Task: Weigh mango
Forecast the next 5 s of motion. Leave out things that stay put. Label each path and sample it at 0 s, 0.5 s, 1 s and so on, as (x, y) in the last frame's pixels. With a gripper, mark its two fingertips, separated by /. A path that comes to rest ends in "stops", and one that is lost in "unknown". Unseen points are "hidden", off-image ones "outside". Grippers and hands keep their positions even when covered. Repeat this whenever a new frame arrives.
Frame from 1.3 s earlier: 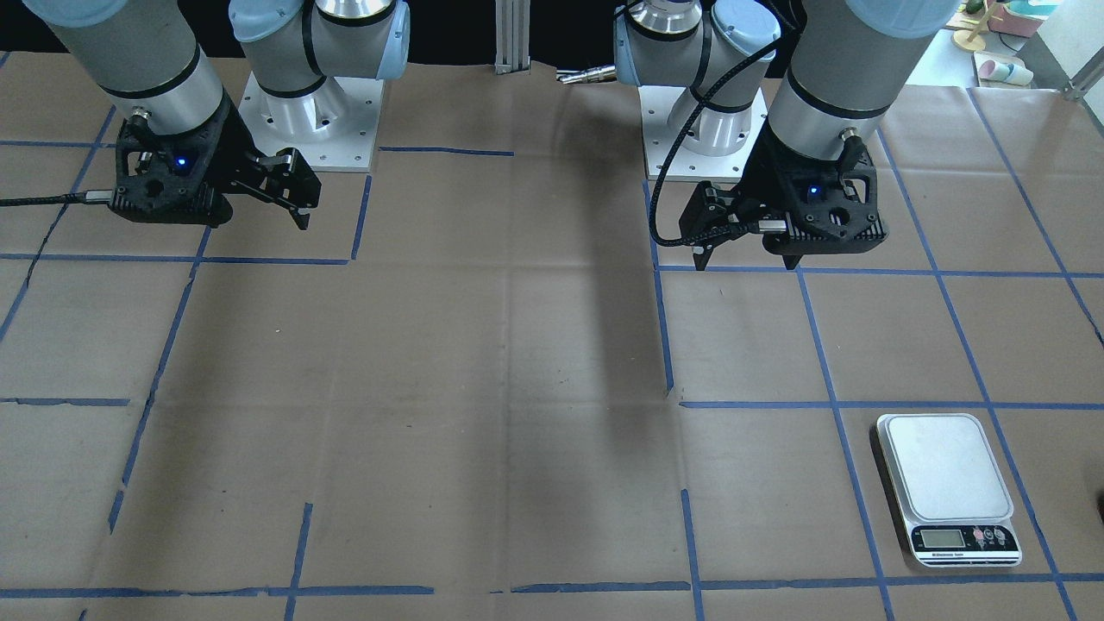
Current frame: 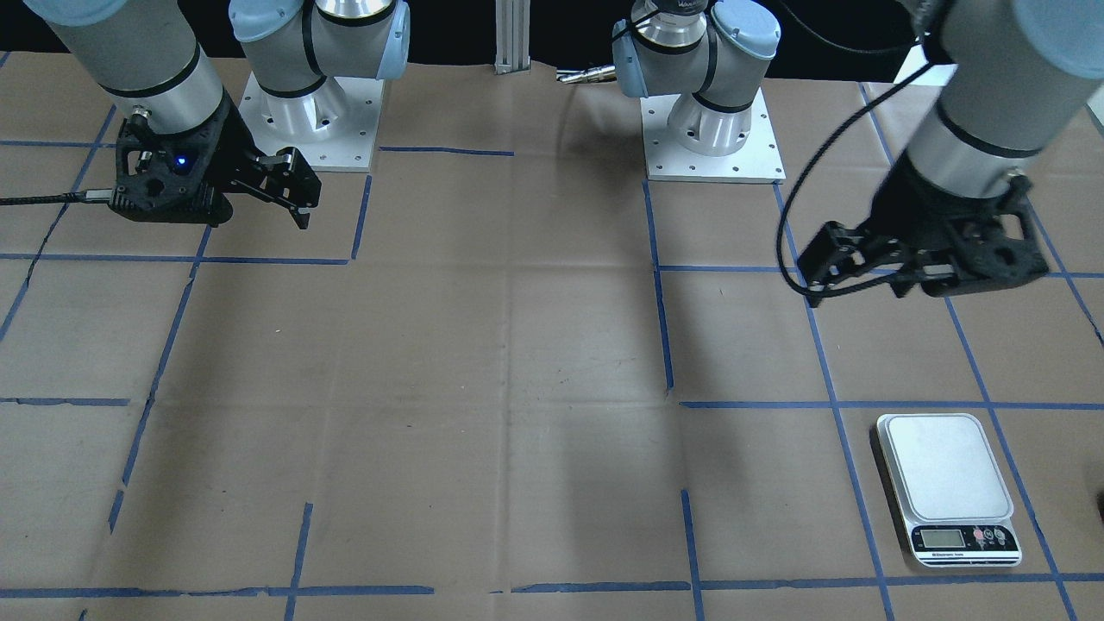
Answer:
red-yellow mango: hidden hidden hidden hidden hidden hidden hidden hidden (1078, 486) (1057, 484) (1021, 481)
robot's left gripper: (887, 294)/(808, 302) (1093, 355)/(1016, 360) outside outside outside outside outside outside outside/(1102, 504) (1031, 496)/(989, 500) (984, 490)/(945, 494)

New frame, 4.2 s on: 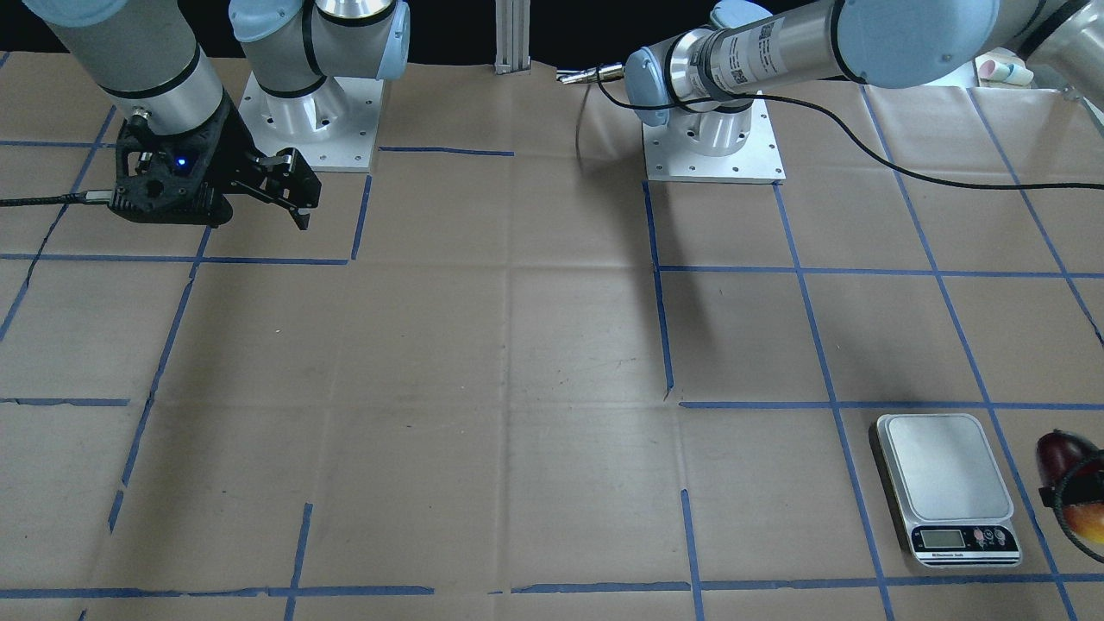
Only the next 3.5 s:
red-yellow mango: (1078, 486) (1041, 483) (1005, 479) (971, 476) stops
robot's left gripper: (1089, 498)/(1047, 499) (1004, 497)/(963, 501) (978, 486)/(937, 491) (1037, 472)/(974, 480) (1022, 373)/(953, 386) (872, 302)/(795, 310) (773, 267)/(692, 267) (785, 253)/(703, 251)

